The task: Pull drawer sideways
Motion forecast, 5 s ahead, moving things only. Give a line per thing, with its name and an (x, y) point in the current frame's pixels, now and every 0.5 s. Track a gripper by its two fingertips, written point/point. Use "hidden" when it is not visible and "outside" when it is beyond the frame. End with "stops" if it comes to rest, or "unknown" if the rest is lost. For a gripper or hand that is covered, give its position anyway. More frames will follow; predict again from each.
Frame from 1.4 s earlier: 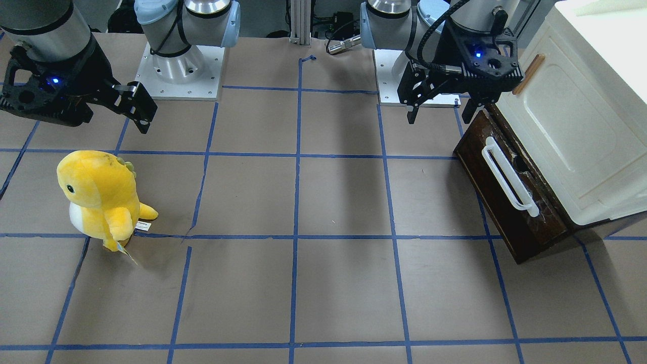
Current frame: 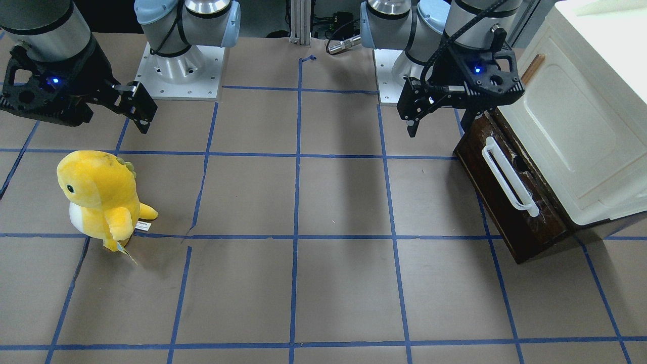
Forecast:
robot's left gripper: (463, 125)/(416, 130) (455, 138)/(408, 150) (464, 144)/(423, 163) (488, 149)/(454, 169) (499, 158)/(469, 177) (511, 164)/(482, 182) (510, 169)/(483, 186) (512, 168)/(486, 185) (514, 167)/(490, 184) (514, 170)/(498, 181) (511, 173)/(503, 179)

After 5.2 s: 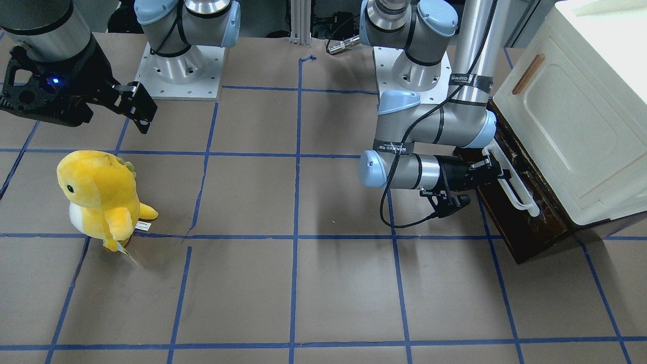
dark brown drawer with white handle: (528, 182) (528, 182) (528, 182) (525, 182) (522, 183) (517, 183) (511, 184) (507, 184) (502, 185) stops
robot's left gripper: (510, 174)/(504, 178) (509, 175)/(504, 179) (509, 176)/(504, 179) (506, 178)/(501, 182) (501, 181)/(496, 184) (491, 184)/(485, 188) (485, 186)/(479, 189) (478, 187)/(473, 191) (472, 188)/(467, 192) (478, 177)/(458, 190) (465, 169)/(433, 183)

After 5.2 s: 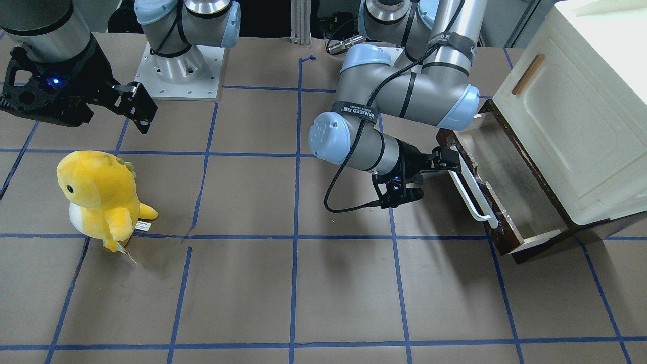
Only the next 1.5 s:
robot's left gripper: (456, 167)/(421, 179) (429, 148)/(385, 151) (446, 124)/(398, 121) (462, 112)/(414, 109)

